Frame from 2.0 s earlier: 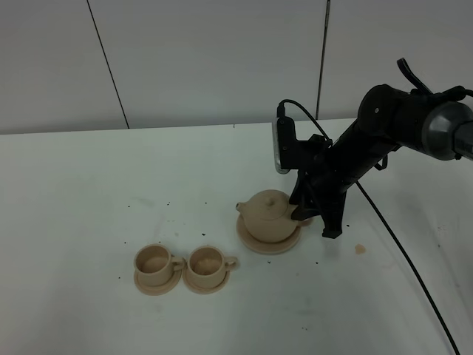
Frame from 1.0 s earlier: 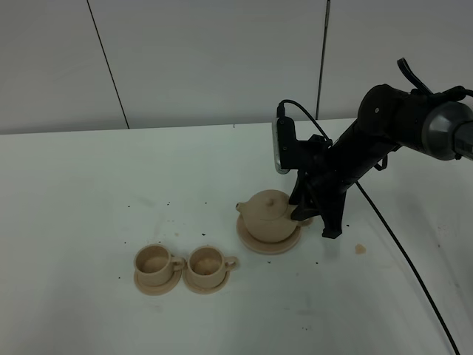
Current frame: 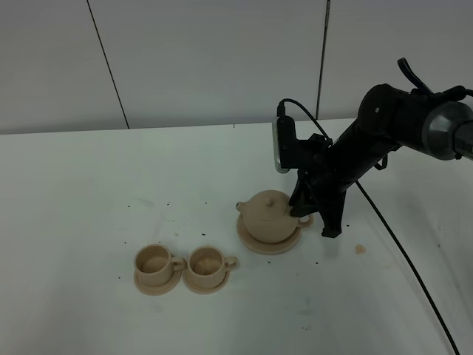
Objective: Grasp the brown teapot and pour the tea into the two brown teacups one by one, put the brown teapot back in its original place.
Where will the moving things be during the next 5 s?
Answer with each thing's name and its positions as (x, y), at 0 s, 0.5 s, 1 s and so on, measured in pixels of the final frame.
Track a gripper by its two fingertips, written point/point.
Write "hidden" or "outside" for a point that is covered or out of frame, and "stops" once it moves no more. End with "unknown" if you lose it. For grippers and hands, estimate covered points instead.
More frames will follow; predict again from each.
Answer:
black robot gripper: (291, 214)/(290, 203) (294, 219)/(291, 201) (297, 215)/(295, 199) (301, 218)/(298, 201) (300, 219)/(297, 202) (297, 219)/(295, 202) (294, 219)/(292, 203) stops

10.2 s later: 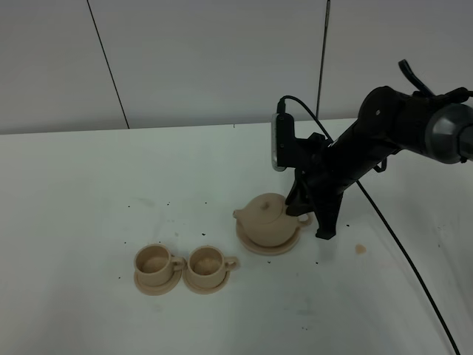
black robot gripper: (287, 212)/(286, 203) (289, 207)/(288, 198) (287, 209)/(286, 200) (287, 211)/(286, 202) (288, 215)/(287, 203) (290, 219)/(289, 204) (293, 221)/(292, 203) (299, 220)/(296, 201) (299, 221)/(296, 203) (297, 223)/(294, 205) (295, 223)/(293, 207)

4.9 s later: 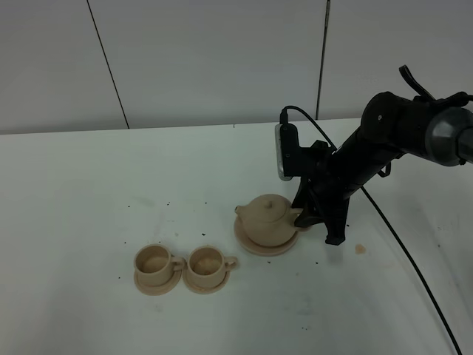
brown teapot: (270, 220) (269, 221) (268, 222) (265, 222) (264, 220) (263, 205) (256, 205) (224, 212) (191, 215) (175, 225) (164, 229)
black robot gripper: (295, 224)/(293, 206) (294, 221)/(293, 207) (293, 217)/(293, 208) (291, 217)/(290, 208) (288, 215)/(287, 206) (289, 201)/(288, 192) (282, 199)/(282, 190) (252, 203)/(251, 193) (219, 207)/(219, 196) (203, 217)/(202, 206) (192, 219)/(191, 209)

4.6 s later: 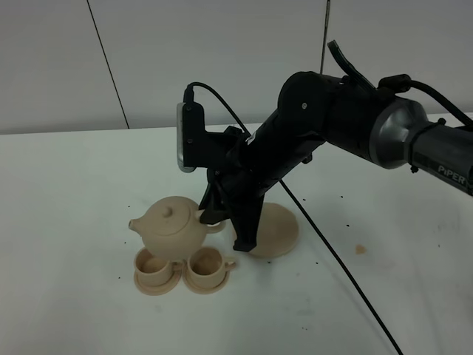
brown teapot: (173, 228) (162, 229) (161, 230) (170, 232) (184, 218) (181, 227) (181, 230) (186, 228) (190, 226) (192, 225) (186, 228)
black robot gripper: (201, 219)/(200, 209) (189, 219)/(188, 209) (188, 221)/(187, 210) (195, 222)/(194, 212) (208, 209)/(207, 198) (204, 215)/(202, 204) (202, 217)/(200, 206) (206, 215)/(205, 204) (209, 214)/(207, 204) (210, 215)/(208, 204) (203, 217)/(202, 206)

